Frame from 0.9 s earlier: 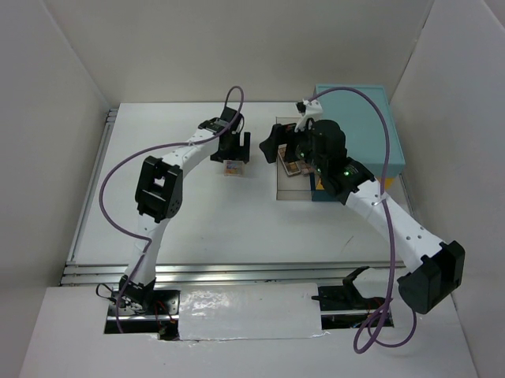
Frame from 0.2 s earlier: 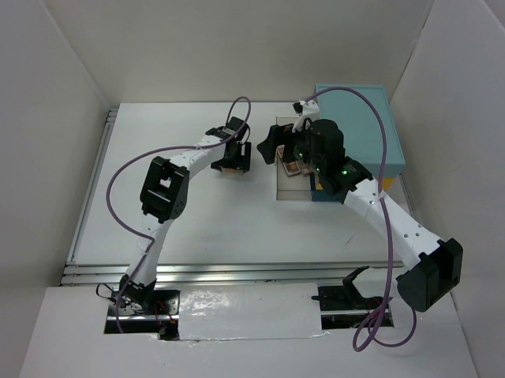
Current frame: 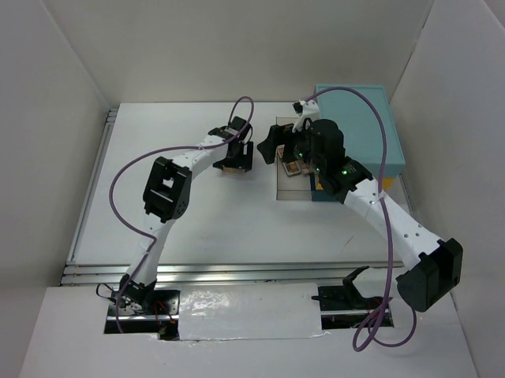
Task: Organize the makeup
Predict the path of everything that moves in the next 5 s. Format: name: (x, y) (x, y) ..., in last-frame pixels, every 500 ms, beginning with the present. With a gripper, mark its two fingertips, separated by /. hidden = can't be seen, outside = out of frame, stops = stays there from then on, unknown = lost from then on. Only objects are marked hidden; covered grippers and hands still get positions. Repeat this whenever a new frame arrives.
small colorful makeup palette: (234, 167) (234, 165) (261, 135) (282, 141) (290, 156) (289, 159) (289, 159) (302, 159) hidden hidden hidden
clear drawer with gold handle: (296, 159) (296, 159) (296, 159) (296, 159) (296, 159) (296, 159) (296, 159) (311, 159) (328, 159) stops
robot's left gripper: (222, 168)/(245, 170) (225, 167)/(244, 168) (249, 140)/(268, 137) (282, 142)/(297, 137) (286, 140)/(304, 135) (262, 137)/(268, 135) (261, 157)/(267, 156) (279, 159)/(286, 157) (299, 165)/(307, 163) (301, 168)/(309, 166) (224, 140)/(247, 133)
robot's right gripper: (259, 144)/(284, 138) (259, 144)/(284, 137) (268, 141)/(295, 136) (282, 133)/(310, 132) (282, 133)/(310, 132) (281, 134)/(309, 132) stops

